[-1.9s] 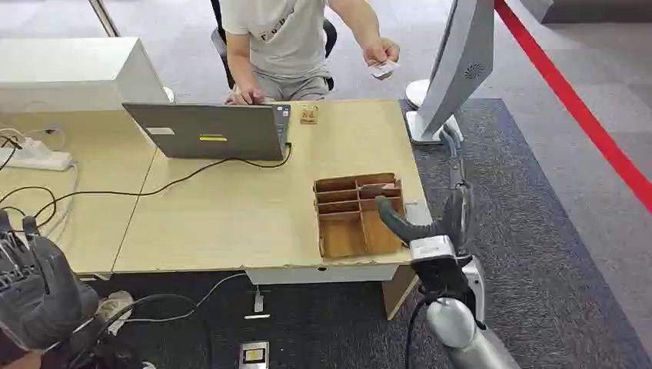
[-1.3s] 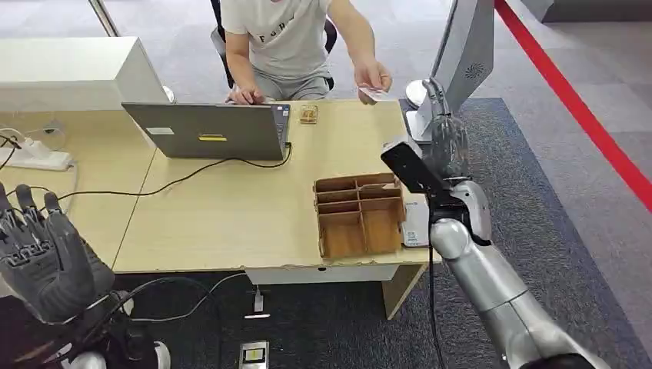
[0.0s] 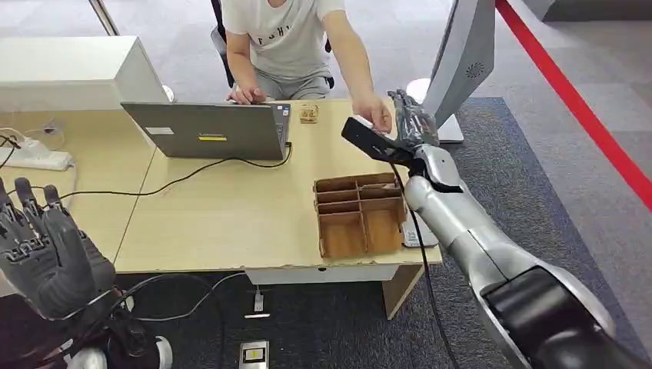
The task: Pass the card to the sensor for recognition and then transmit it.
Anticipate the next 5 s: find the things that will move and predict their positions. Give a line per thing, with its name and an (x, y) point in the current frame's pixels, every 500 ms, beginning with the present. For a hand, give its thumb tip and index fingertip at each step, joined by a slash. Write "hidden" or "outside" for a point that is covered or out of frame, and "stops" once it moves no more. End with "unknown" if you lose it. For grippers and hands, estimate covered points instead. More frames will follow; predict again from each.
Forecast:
white printed card: (386, 132) (391, 132) (396, 132) (406, 132) (464, 139) (472, 176) (468, 201) (446, 215) (426, 222) (428, 229) (429, 227)
left robot hand: (50, 190)/(21, 182) (48, 189)/(19, 182) (46, 188)/(16, 181) (42, 188)/(11, 180) (38, 200)/(8, 193) (28, 210)/(1, 203) (27, 214)/(1, 208) (25, 214)/(0, 208) (24, 213)/(0, 208) (19, 214)/(0, 221) (16, 215)/(0, 226)
right robot hand: (382, 136)/(392, 94) (389, 133)/(398, 101) (396, 130)/(404, 108) (406, 128)/(413, 113) (461, 135)/(470, 123) (466, 173)/(476, 162) (462, 198)/(471, 187) (441, 210)/(449, 200) (420, 217)/(427, 206) (424, 223)/(431, 213) (426, 221)/(433, 211)
human hand on the right: (378, 124)/(388, 128) (373, 117)/(382, 123) (369, 111)/(376, 118) (360, 107)/(367, 114) (349, 114)/(356, 121) (348, 115)/(353, 122) (347, 115)/(352, 123) (347, 115)/(353, 123) (347, 115)/(354, 123) (347, 115)/(354, 123) (351, 112)/(358, 119)

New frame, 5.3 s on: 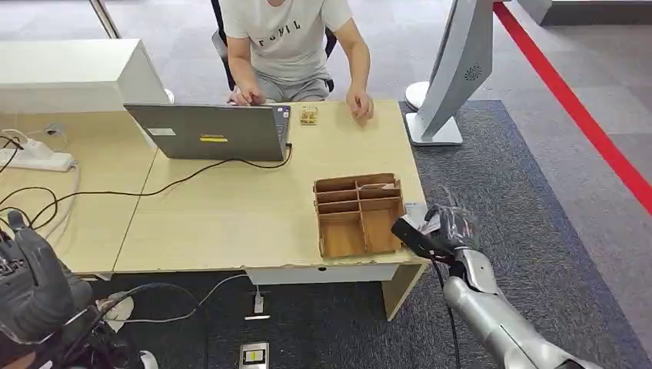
white printed card: (429, 225) (432, 173) (424, 139) (413, 118) (410, 119) (380, 115) (343, 110) hidden hidden hidden hidden
left robot hand: (14, 215)/(0, 227) (14, 211)/(0, 224) (28, 202)/(5, 206) (45, 193)/(15, 187) (56, 192)/(28, 184) (54, 192)/(26, 185) (51, 193)/(23, 187) (27, 215)/(9, 222) (14, 228)/(0, 240) (20, 223)/(0, 227) (25, 215)/(0, 208)
right robot hand: (426, 219)/(433, 209) (425, 169)/(434, 157) (420, 134)/(428, 122) (411, 112)/(419, 99) (406, 113)/(416, 100) (410, 113)/(426, 83) (414, 113)/(438, 62) (419, 167)/(448, 110) (422, 202)/(452, 141) (409, 214)/(431, 149) (370, 225)/(381, 158)
human hand on the right: (354, 110)/(361, 116) (349, 116)/(355, 123) (368, 110)/(375, 120) (396, 104)/(405, 114) (399, 115)/(411, 108) (376, 108)/(386, 106) (346, 99)/(354, 104) (336, 108)/(341, 120) (330, 114)/(333, 130) stops

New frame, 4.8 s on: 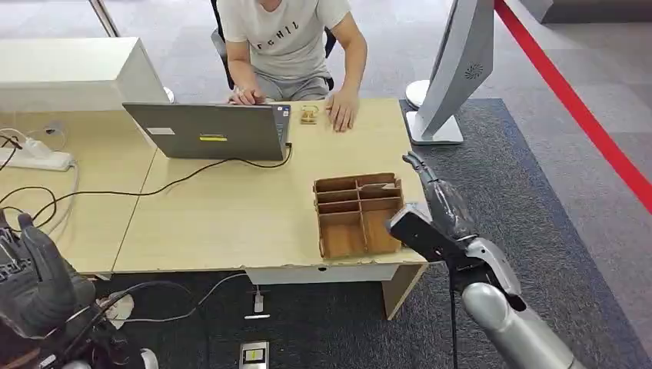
thin beige card: (378, 188) (378, 188) (378, 188) (378, 188) (378, 188) (378, 188) (379, 188) (380, 188) (380, 189) (382, 166) (379, 149)
left robot hand: (24, 217)/(0, 212) (26, 211)/(0, 204) (28, 209)/(2, 200) (22, 213)/(0, 192) (12, 219)/(0, 199) (6, 223)/(0, 207) (4, 224)/(0, 210) (3, 225)/(0, 212) (1, 224)/(0, 211) (3, 223)/(0, 203) (5, 224)/(0, 202)
right robot hand: (389, 224)/(404, 157) (347, 226)/(351, 160) (331, 221)/(333, 163) (348, 205)/(353, 155) (365, 197)/(371, 149) (376, 193)/(381, 151) (380, 190)/(380, 162) (383, 188)/(379, 174) (386, 187)/(378, 180) (390, 157)/(383, 154) (387, 138)/(379, 135)

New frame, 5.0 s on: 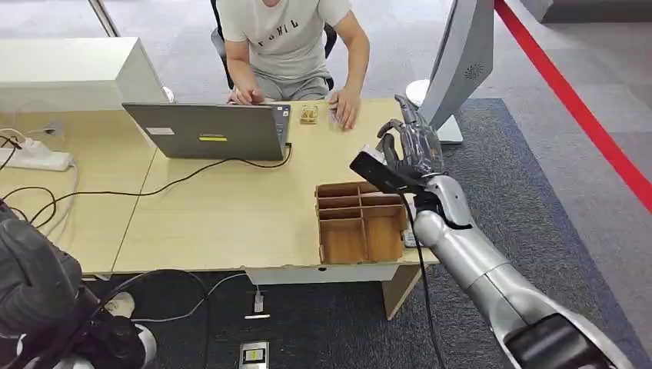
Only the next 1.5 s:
thin beige card: (379, 149) (370, 109) (372, 102) (374, 103)
left robot hand: (5, 224)/(0, 202) (3, 215)/(0, 188) stops
right robot hand: (387, 138)/(379, 135) (379, 98)/(370, 95) (382, 94)/(373, 91) (385, 98)/(377, 95)
human hand on the right: (331, 107)/(339, 123) (342, 103)/(352, 111) (355, 103)/(367, 106) (364, 104)/(377, 104)

